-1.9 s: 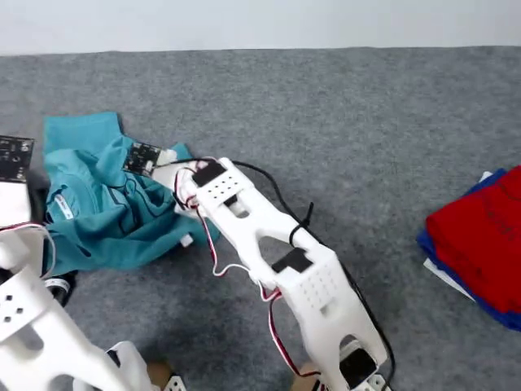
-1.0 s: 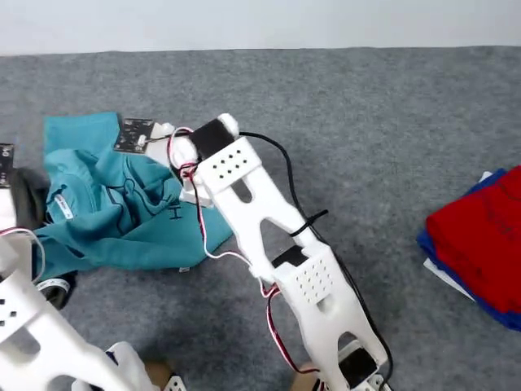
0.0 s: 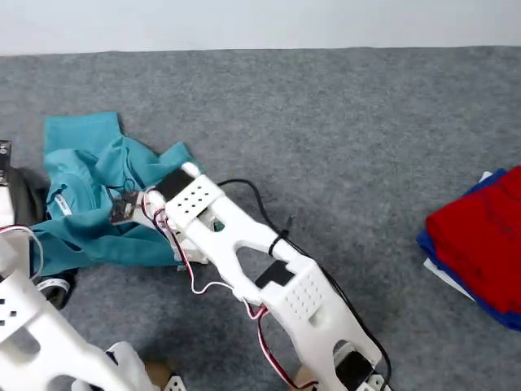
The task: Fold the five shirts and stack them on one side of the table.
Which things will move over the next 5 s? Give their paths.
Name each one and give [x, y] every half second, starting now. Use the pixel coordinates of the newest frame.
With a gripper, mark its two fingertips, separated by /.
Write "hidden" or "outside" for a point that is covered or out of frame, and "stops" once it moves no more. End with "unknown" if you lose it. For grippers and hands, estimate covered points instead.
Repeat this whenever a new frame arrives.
teal T-shirt: [118, 200] [112, 196] [109, 179] [144, 156] [175, 187] [180, 224] [173, 238] [176, 237] [193, 239] [202, 236] [207, 230]
left gripper: [21, 244]/[26, 247] [20, 244]/[25, 247] [10, 216]/[16, 219] [13, 160]/[21, 164] outside outside outside outside [77, 147]/[85, 151] [94, 143]/[102, 146] [123, 134]/[130, 137]
right gripper: [176, 260]/[186, 248] [176, 223]/[180, 219] [202, 161]/[207, 157] [255, 96]/[263, 90] [379, 77]/[394, 65] [425, 123]/[441, 111] [405, 171]/[417, 163] [383, 182]/[393, 176] [349, 178]/[357, 174] [331, 165]/[337, 162] [324, 146]/[329, 143]

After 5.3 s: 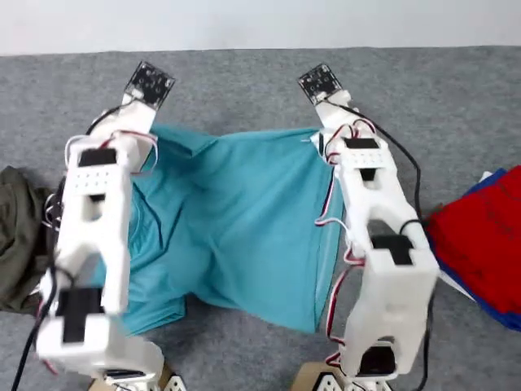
teal T-shirt: [210, 226] [220, 212] [218, 204] [218, 207] [218, 204] [218, 205] [218, 206] [218, 207] [220, 206] [223, 205] [226, 204]
left gripper: [141, 129]/[147, 132] [151, 121]/[156, 124] [134, 111]/[140, 113] [139, 117]/[145, 120] [129, 95]/[134, 97] [132, 99]/[137, 102] [139, 106]/[144, 109] [146, 110]/[152, 113] [153, 113]/[158, 115] [156, 115]/[161, 117] [156, 116]/[162, 118]
right gripper: [319, 134]/[325, 132] [311, 123]/[317, 121] [313, 111]/[318, 108] [310, 119]/[326, 109] [323, 114]/[341, 105] [314, 134]/[331, 125] [314, 130]/[332, 121] [312, 154]/[330, 149] [315, 173]/[325, 170] [320, 160]/[327, 157] [325, 139]/[332, 136]

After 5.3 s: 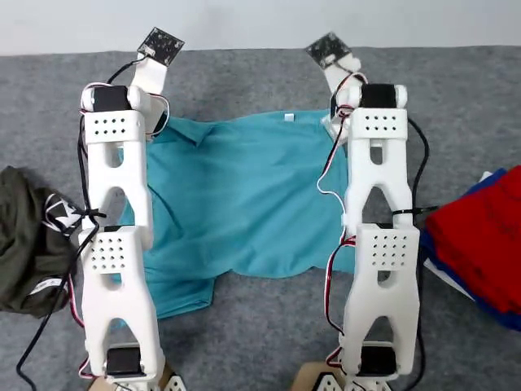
teal T-shirt: [227, 203] [227, 203] [228, 204] [227, 202] [225, 194] [219, 162] [212, 129] [215, 159] [201, 239] [194, 225] [217, 221]
left gripper: [156, 116]/[162, 119] [157, 118]/[163, 120] [159, 119]/[164, 121] [157, 114]/[162, 116] [145, 91]/[151, 94] [102, 47]/[110, 50] [54, 5]/[64, 8] outside outside [76, 107]/[85, 110] [103, 119]/[110, 123]
right gripper: [328, 127]/[335, 124] [315, 127]/[327, 122] [303, 128]/[319, 120] [305, 111]/[314, 107] [312, 84]/[318, 81] [348, 61]/[356, 57] [415, 43]/[424, 38] [496, 47]/[512, 42] [466, 140]/[484, 135] [390, 177]/[400, 173] [361, 158]/[368, 154]

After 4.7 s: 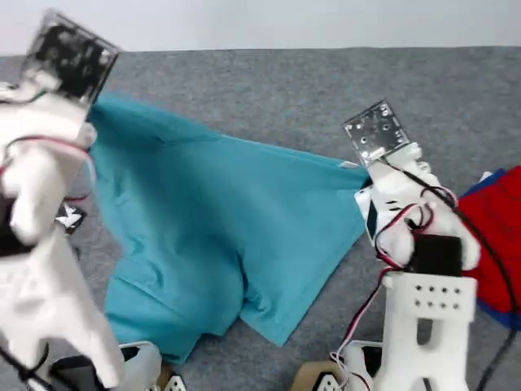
teal T-shirt: [204, 220] [225, 222] [232, 209] [233, 195] [230, 187] [225, 169] [225, 172] [224, 174] [223, 177] [222, 190] [220, 200]
left gripper: [76, 107]/[85, 110] [121, 128]/[127, 131] [130, 134]/[137, 138] [128, 135]/[134, 138] [123, 88]/[129, 91] [141, 48]/[147, 51] [140, 57]/[147, 60] [139, 65]/[146, 69] [138, 74]/[145, 77] [146, 132]/[152, 134] [148, 185]/[153, 188]
right gripper: [366, 178]/[374, 174] [358, 144]/[365, 141] [344, 88]/[350, 85] [318, 69]/[324, 66] [325, 69]/[331, 66] [335, 71]/[341, 68] [336, 78]/[341, 75] [336, 85]/[342, 82] [336, 92]/[342, 89] [333, 113]/[339, 111] [332, 150]/[338, 148]

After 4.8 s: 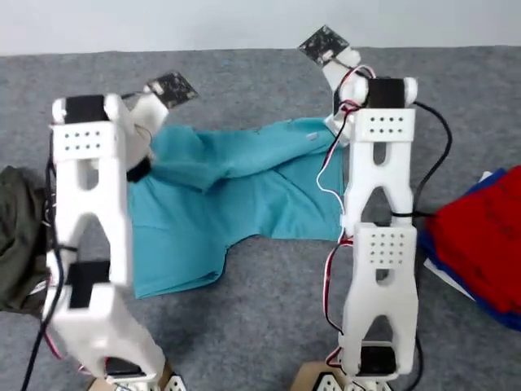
teal T-shirt: [221, 197] [220, 204] [221, 210] [222, 215] [223, 216] [223, 216] [224, 216] [225, 216] [227, 213] stops
left gripper: [150, 166]/[155, 169] [144, 214]/[150, 216] [146, 238]/[151, 239] [142, 257]/[148, 258] [134, 223]/[145, 226] [125, 190]/[141, 194] [129, 171]/[149, 176] [152, 172]/[175, 177] [135, 178]/[156, 182] [122, 159]/[143, 163] [123, 133]/[144, 138]
right gripper: [331, 126]/[337, 124] [333, 186]/[339, 183] [337, 220]/[343, 218] [336, 245]/[343, 243] [330, 221]/[341, 216] [323, 198]/[338, 190] [316, 179]/[335, 170] [309, 167]/[328, 159] [314, 160]/[334, 152] [324, 154]/[343, 147] [321, 142]/[341, 136]

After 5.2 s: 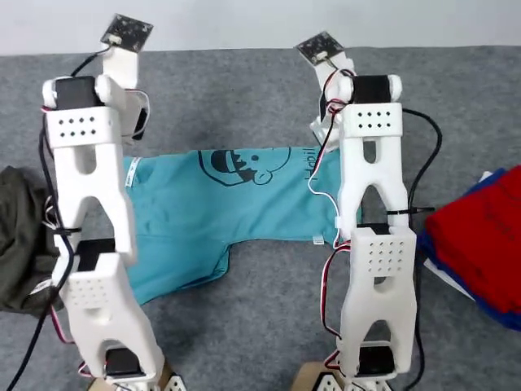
teal T-shirt: [229, 211] [230, 211] [232, 212] [233, 212] [232, 212] [232, 212] [232, 212] [233, 212] [231, 212] [235, 209] [242, 201]
left gripper: [125, 125]/[147, 129] [138, 165]/[158, 169] [150, 205]/[168, 210] [146, 239]/[162, 243] [76, 247]/[91, 247] [20, 254]/[34, 251] outside outside outside outside outside
right gripper: [317, 137]/[337, 130] [331, 169]/[347, 164] [345, 202]/[357, 197] [348, 231]/[357, 226] [304, 243]/[314, 238] [260, 256]/[271, 250] [216, 274]/[227, 261] [172, 292]/[182, 273] [169, 279]/[173, 274] [169, 250]/[173, 245] [176, 217]/[182, 210]

